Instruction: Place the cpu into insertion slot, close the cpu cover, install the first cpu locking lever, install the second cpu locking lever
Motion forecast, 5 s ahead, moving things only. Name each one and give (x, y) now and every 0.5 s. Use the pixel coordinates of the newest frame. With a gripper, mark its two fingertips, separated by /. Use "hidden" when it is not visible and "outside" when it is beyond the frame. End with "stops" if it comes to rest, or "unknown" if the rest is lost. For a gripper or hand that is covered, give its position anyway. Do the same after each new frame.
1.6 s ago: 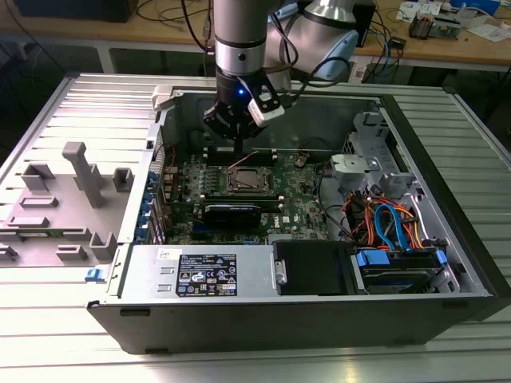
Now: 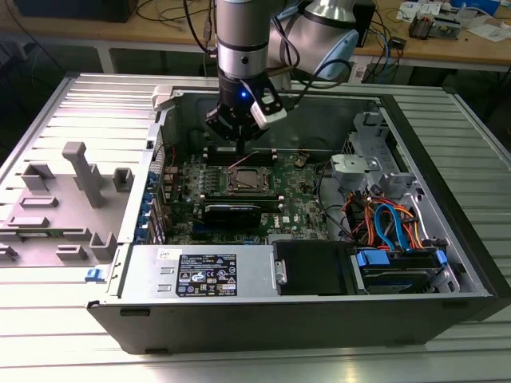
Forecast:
gripper: (240, 154)/(240, 154) (240, 155)/(240, 155) (241, 156)/(241, 156) (242, 156)/(242, 156) (243, 156)/(242, 156) (243, 157)/(243, 157) (244, 157)/(244, 157) (245, 157)/(245, 157) (247, 157)/(247, 157) (250, 158)/(249, 158) (252, 159)/(252, 159)

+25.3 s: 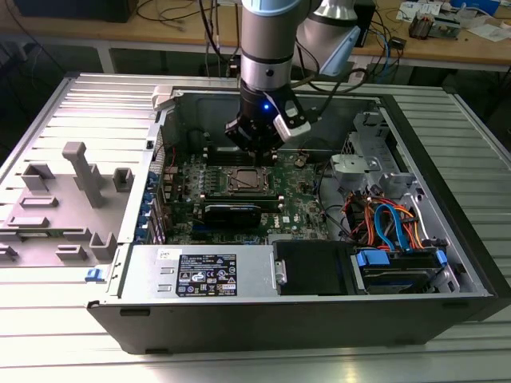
gripper: (258, 164)/(258, 164) (258, 167)/(258, 167) (259, 170)/(258, 170) (259, 168)/(258, 168) (259, 169)/(259, 169) (259, 175)/(259, 175) (258, 179)/(258, 179) (254, 180)/(253, 180) stops

